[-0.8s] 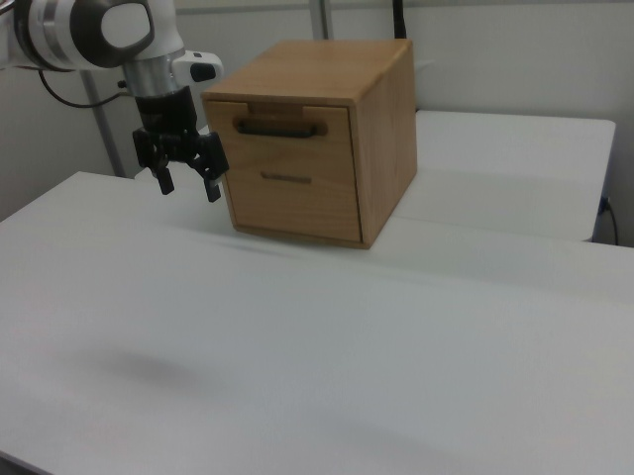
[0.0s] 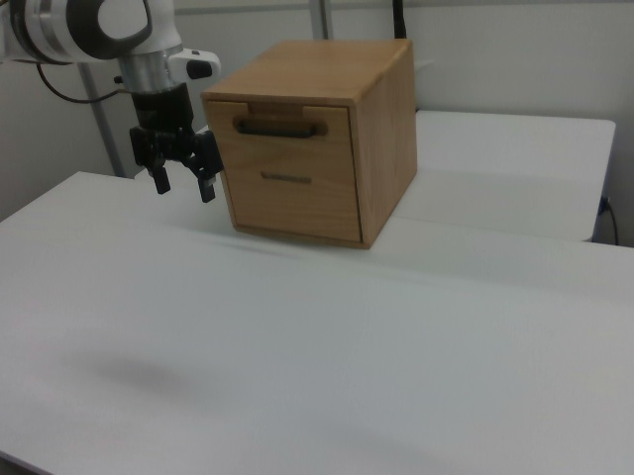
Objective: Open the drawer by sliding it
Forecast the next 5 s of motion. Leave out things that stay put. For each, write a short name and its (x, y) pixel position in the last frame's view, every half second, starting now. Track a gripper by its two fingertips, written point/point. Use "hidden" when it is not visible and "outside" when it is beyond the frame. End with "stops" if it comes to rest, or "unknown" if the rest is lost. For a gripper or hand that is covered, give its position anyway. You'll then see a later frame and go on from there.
wooden drawer with black handle: (308, 114) (308, 114) (308, 114) (308, 114) (308, 114) (308, 114) (308, 114) (306, 116) (296, 127) (277, 148) (275, 150)
gripper: (209, 200)/(168, 193) (215, 202)/(191, 185) (223, 181)/(223, 148) (252, 162)/(263, 123) (269, 145)/(274, 120) (268, 145)/(271, 130) (270, 138)/(272, 125) (272, 139)/(273, 132) (257, 152)/(259, 145) (230, 178)/(232, 170) (227, 188)/(234, 173)

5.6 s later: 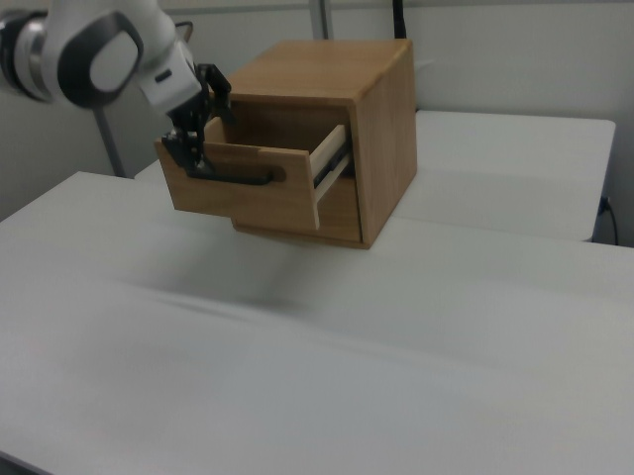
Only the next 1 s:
gripper: (212, 169)/(231, 124) (193, 183)/(190, 150) (203, 202)/(171, 187)

